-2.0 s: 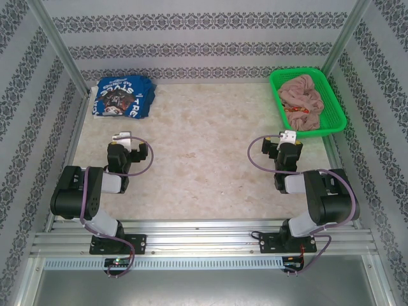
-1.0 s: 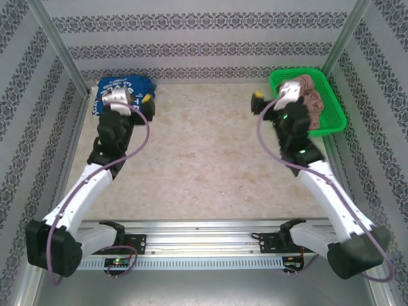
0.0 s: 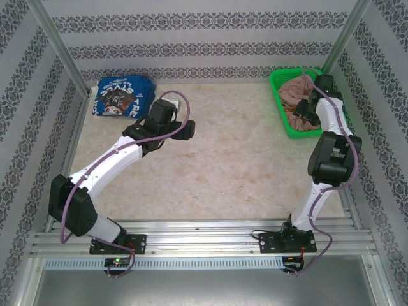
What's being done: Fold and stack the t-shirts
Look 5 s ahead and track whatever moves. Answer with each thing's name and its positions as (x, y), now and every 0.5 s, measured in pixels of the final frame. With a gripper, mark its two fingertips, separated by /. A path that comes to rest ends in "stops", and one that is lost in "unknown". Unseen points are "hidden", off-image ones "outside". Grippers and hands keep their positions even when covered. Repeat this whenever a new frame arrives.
pink t-shirt: (301, 102) (301, 102) (301, 99) (282, 91) (232, 127) (212, 144) (204, 149) stops
robot's left gripper: (167, 122)/(190, 126) (166, 127)/(189, 130) (166, 127)/(188, 129) (183, 103)/(205, 110) (176, 93)/(197, 104) (174, 128)/(194, 136) (139, 153)/(162, 153) (167, 141)/(188, 143) (194, 129)/(206, 132) (198, 130)/(203, 131) (193, 133)/(193, 133)
robot's right gripper: (299, 114)/(310, 120) (297, 120)/(301, 123) (310, 95)/(310, 96) (287, 31)/(287, 31) (248, 25)/(249, 25) (199, 79)/(199, 79) (146, 126)/(159, 125) (230, 124)/(248, 127) (242, 164)/(259, 168) (243, 167)/(259, 172) (237, 173)/(253, 178)

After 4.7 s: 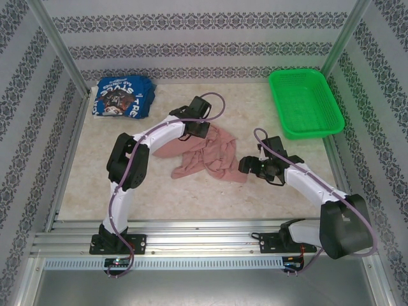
robot's left gripper: (199, 130)/(199, 130) (189, 116)/(189, 116) (192, 133)/(201, 136) (194, 128)/(203, 130) (196, 128)/(204, 131) (197, 132)/(200, 134) (197, 134)/(197, 134) (189, 116)/(189, 116) (154, 108)/(154, 108) (145, 112)/(146, 112) (139, 90)/(139, 90)
robot's right gripper: (242, 167)/(258, 172) (232, 172)/(247, 177) (230, 165)/(246, 170) (231, 166)/(246, 170) (232, 166)/(247, 171) (232, 167)/(247, 171) (232, 166)/(247, 171) (221, 164)/(236, 166) (206, 157)/(217, 159) (216, 153)/(217, 153) (239, 106)/(240, 106)

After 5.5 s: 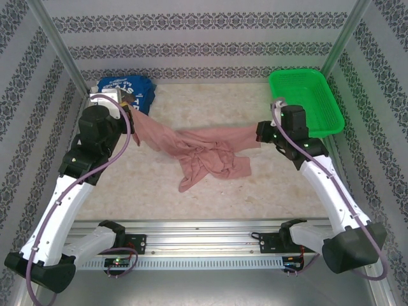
pink t-shirt: (195, 147) (196, 143) (179, 143) (180, 144) (180, 144) (180, 143) (184, 133) (196, 129) (207, 97) (208, 47) (191, 90)
robot's left gripper: (124, 105)/(124, 105) (111, 101)/(111, 101) (92, 97)/(93, 97) (101, 104)/(101, 104) (102, 107)/(102, 107) (101, 107)/(102, 107) (96, 101)/(96, 101) (94, 81)/(94, 81) (126, 15)/(127, 15) outside (111, 76)/(111, 76)
robot's right gripper: (259, 126)/(260, 126) (246, 104)/(247, 104) (204, 117)/(218, 117) (183, 204)/(192, 198) (178, 202)/(187, 197) (196, 187)/(197, 187) (260, 141)/(260, 141) (298, 99)/(299, 99) (280, 34)/(281, 34) outside (287, 76)/(287, 76)

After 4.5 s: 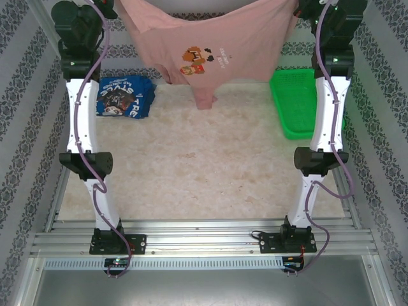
pink t-shirt: (208, 47) (191, 91) (201, 138) (205, 155) (212, 114) (211, 102) (205, 107) (202, 116) (204, 127) (207, 136) (209, 144)
robot's left gripper: outside (111, 78)/(111, 78) (95, 142)/(95, 142) (109, 159)/(109, 159) (117, 96)/(117, 96) outside (95, 49)/(95, 49) (102, 115)/(103, 115) (113, 121)/(114, 121) (106, 148)/(106, 148) (119, 147)/(119, 147)
robot's right gripper: outside (286, 77)/(287, 78) (291, 141)/(292, 141) (290, 159)/(291, 159) (292, 117)/(293, 117) outside (317, 75)/(318, 75) (306, 127)/(307, 127) (311, 140)/(311, 140) (306, 160)/(306, 160) (309, 164)/(310, 164)

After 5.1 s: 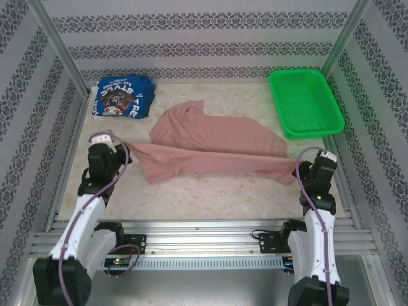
robot's left gripper: (124, 145)/(124, 145) (137, 119)/(137, 119) (143, 121)/(143, 121) (119, 121)/(119, 121) (118, 159)/(118, 159) (118, 163)/(118, 163) (128, 157)/(128, 157) (136, 144)/(136, 144) (140, 137)/(140, 137) (142, 130)/(143, 130) (146, 127)/(146, 127)
robot's right gripper: (308, 164)/(308, 165) (297, 151)/(297, 152) (293, 151)/(294, 152) (302, 143)/(302, 143) (278, 166)/(279, 166) (295, 180)/(295, 181) (292, 175)/(293, 175) (286, 168)/(287, 168) (285, 166)/(286, 166) stops

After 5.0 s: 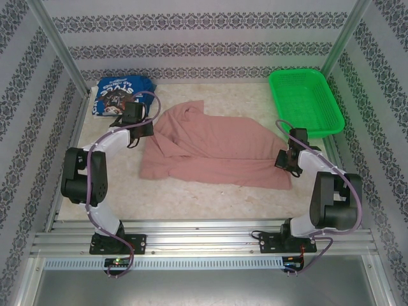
pink t-shirt: (212, 149) (212, 149) (212, 149) (212, 149) (212, 149) (210, 149) (203, 151) stops
robot's left gripper: (146, 128)/(146, 128) (139, 127)/(159, 124) (128, 155)/(147, 148) (140, 178)/(151, 172) (145, 173)/(146, 172) (134, 166)/(134, 166) (123, 176)/(132, 171) (129, 153)/(145, 146) (147, 159)/(157, 155) (152, 157)/(159, 155) (156, 152)/(157, 152)
robot's right gripper: (284, 165)/(285, 165) (280, 162)/(289, 165) (272, 149)/(290, 155) (265, 174)/(279, 181) (277, 182)/(290, 191) (280, 182)/(285, 185) (278, 182)/(285, 187) (275, 168)/(286, 175) (262, 168)/(280, 176) (256, 166)/(277, 172) (248, 169)/(270, 172)

